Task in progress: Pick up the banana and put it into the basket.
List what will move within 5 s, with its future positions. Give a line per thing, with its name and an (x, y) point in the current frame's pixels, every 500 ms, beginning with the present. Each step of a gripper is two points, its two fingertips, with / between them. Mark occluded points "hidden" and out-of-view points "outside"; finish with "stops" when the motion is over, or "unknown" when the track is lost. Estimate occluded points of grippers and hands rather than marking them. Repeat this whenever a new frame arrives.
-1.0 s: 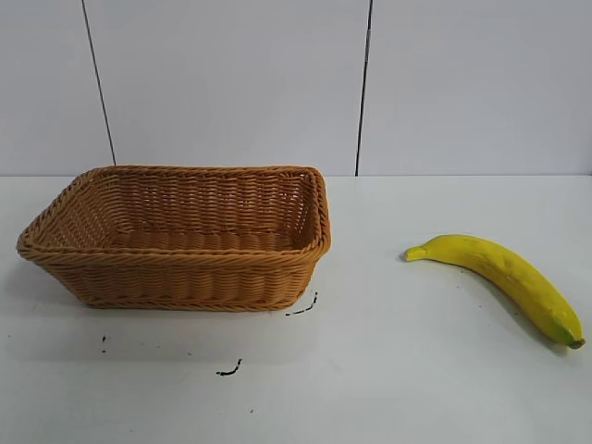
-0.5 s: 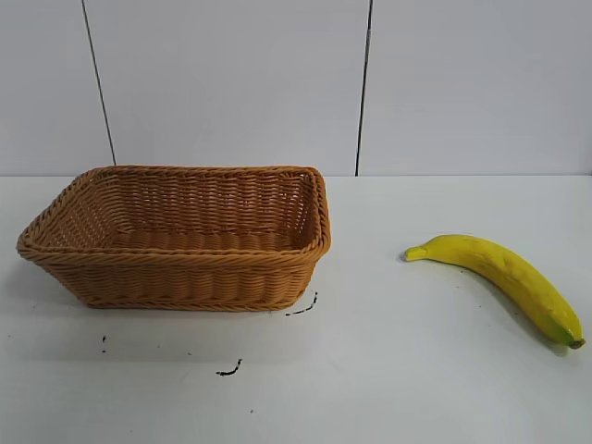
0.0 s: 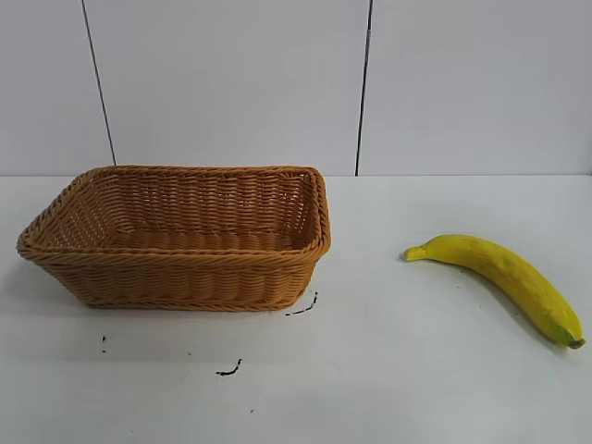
yellow banana: (507, 276) (507, 276) (507, 276) (507, 276) (507, 276) (507, 276) (508, 272) (521, 232) (532, 148) (437, 106) (275, 114)
black robot gripper: outside outside (512, 192)/(588, 182) (488, 260)/(553, 244) (474, 274)/(536, 257) (472, 284)/(530, 269) (486, 279)/(526, 265) (505, 241)/(542, 226) (517, 160)/(559, 145) (424, 118)/(460, 101) (269, 128)/(286, 110)

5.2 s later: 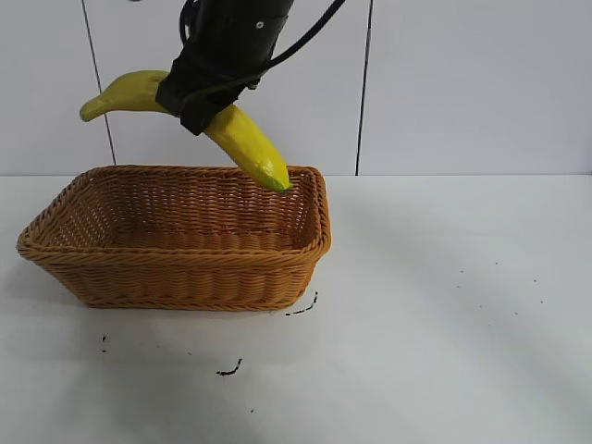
yellow banana: (197, 117) (192, 168) (186, 207) (182, 229) stops
black robot gripper: (195, 133)/(203, 115) (185, 167)/(195, 152) (172, 179)/(188, 169) (194, 155)/(240, 147) (304, 113)/(386, 108) (444, 116)/(529, 120) (508, 122)/(582, 127) (549, 119)/(590, 127) outside outside outside

